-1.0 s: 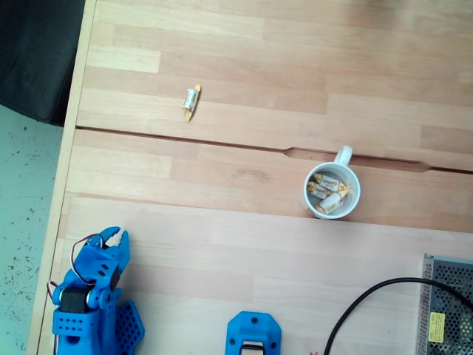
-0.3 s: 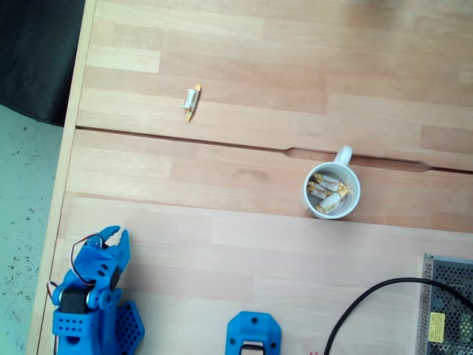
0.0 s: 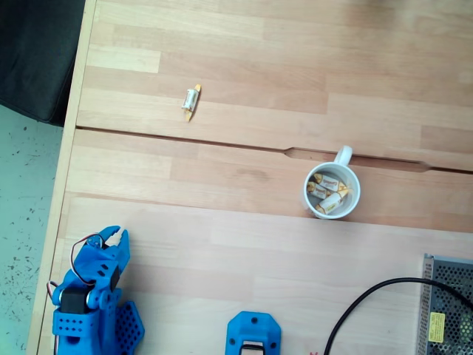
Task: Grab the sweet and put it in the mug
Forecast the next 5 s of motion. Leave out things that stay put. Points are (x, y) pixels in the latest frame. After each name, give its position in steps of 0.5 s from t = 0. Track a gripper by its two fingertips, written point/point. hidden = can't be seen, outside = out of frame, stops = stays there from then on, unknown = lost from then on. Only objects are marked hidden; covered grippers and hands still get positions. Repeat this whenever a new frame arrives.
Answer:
gripper: (125, 229)/(122, 228) (125, 229)/(122, 228) (124, 228)/(122, 226) (155, 171)/(153, 169) (170, 130)/(168, 128) (175, 93)/(172, 91) (174, 99)/(170, 97) (187, 95)/(170, 87) (199, 104)/(183, 95) (200, 106)/(185, 98) (203, 102)/(188, 94)

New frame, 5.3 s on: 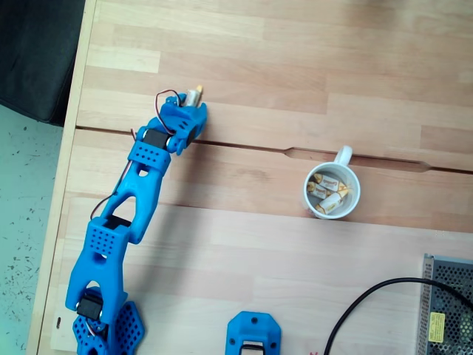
white and gold wrapped sweet: (192, 101) (195, 83) (218, 86) (314, 171) (335, 206) (332, 203) (329, 196) stops
gripper: (203, 102)/(192, 96) (203, 101)/(199, 99) (214, 62)/(210, 59) (324, 172)/(321, 166) (342, 208)/(340, 203) (336, 199)/(334, 193) (337, 198)/(333, 188) (327, 199)/(326, 195) (195, 179)/(193, 176) (136, 207)/(133, 206) (120, 222)/(118, 221)

